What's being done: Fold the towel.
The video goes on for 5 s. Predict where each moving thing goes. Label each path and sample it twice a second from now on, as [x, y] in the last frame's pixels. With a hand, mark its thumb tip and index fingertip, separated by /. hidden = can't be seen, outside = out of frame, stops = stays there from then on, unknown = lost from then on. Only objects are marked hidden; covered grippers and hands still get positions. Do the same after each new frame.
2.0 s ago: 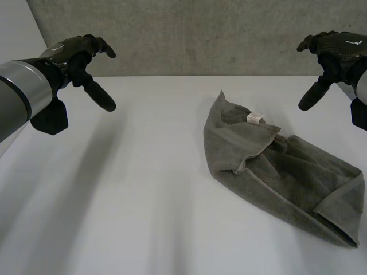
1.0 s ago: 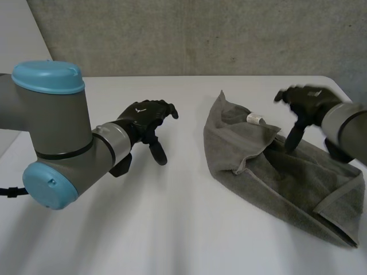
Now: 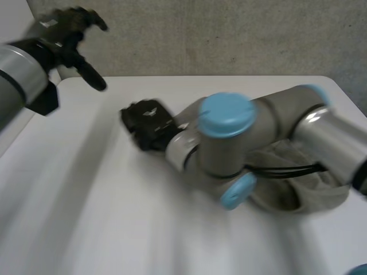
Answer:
gray towel: [241, 156] [210, 178] [211, 178] [212, 179] [212, 179] [211, 179] [211, 180] [211, 181] [212, 179] [215, 169] [219, 160]
left robot hand: [103, 87]/[106, 29] [83, 73]/[80, 12] [96, 129]/[105, 82] [109, 185]/[131, 151] [114, 179]/[128, 160] [95, 164]/[106, 150] [118, 191]/[142, 163] [115, 209]/[132, 197] [114, 195]/[132, 179] [112, 168]/[125, 156] [110, 140]/[118, 132]
right robot hand: [139, 144]/[126, 123] [150, 205]/[120, 160] [196, 216]/[171, 183] [241, 226]/[223, 207] [272, 202]/[257, 190] [275, 198]/[261, 188] [274, 199]/[260, 189] [274, 204]/[260, 192] [273, 201]/[260, 190] [277, 172]/[265, 160] [281, 143]/[270, 130]

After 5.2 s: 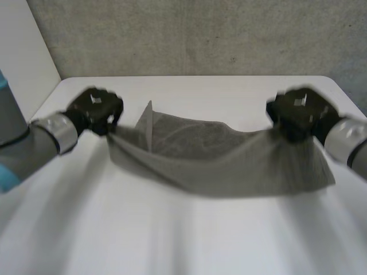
gray towel: [220, 156] [204, 154] [187, 152] [184, 152] [184, 152] [185, 153] [185, 154] [185, 153] [185, 152] [200, 107] [199, 118]
left robot hand: [109, 129]/[115, 123] [101, 144]/[105, 131] [93, 158]/[94, 139] [93, 174]/[101, 154] [95, 191]/[111, 170] [96, 205]/[118, 181] [96, 198]/[114, 170] [103, 180]/[113, 165] [105, 173]/[112, 164] [71, 73]/[81, 54] [87, 74]/[93, 57]
right robot hand: [282, 132]/[272, 117] [275, 145]/[264, 133] [268, 158]/[257, 148] [265, 165]/[254, 156] [264, 171]/[253, 162] [263, 176]/[251, 167] [261, 179]/[250, 170] [262, 180]/[251, 171] [264, 178]/[253, 169] [321, 68]/[311, 57] [289, 58]/[279, 45]

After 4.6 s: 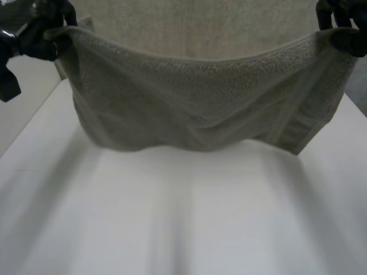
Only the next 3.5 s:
gray towel: [204, 96] [198, 123] [179, 95] [183, 123] [185, 132] [185, 137] [186, 144] [186, 148]
left robot hand: [62, 49]/[73, 27] [93, 80]/[97, 64] [82, 75]/[86, 63] [97, 138]/[101, 128] [101, 158]/[106, 149] [82, 151]/[88, 141] [58, 141]/[66, 129] [44, 135]/[52, 121]
right robot hand: [335, 40]/[326, 29] [278, 62]/[267, 49] [269, 76]/[259, 62] [270, 143]/[261, 133] [275, 160]/[267, 152] [283, 151]/[273, 143] [292, 140]/[280, 132] [297, 133]/[283, 125]

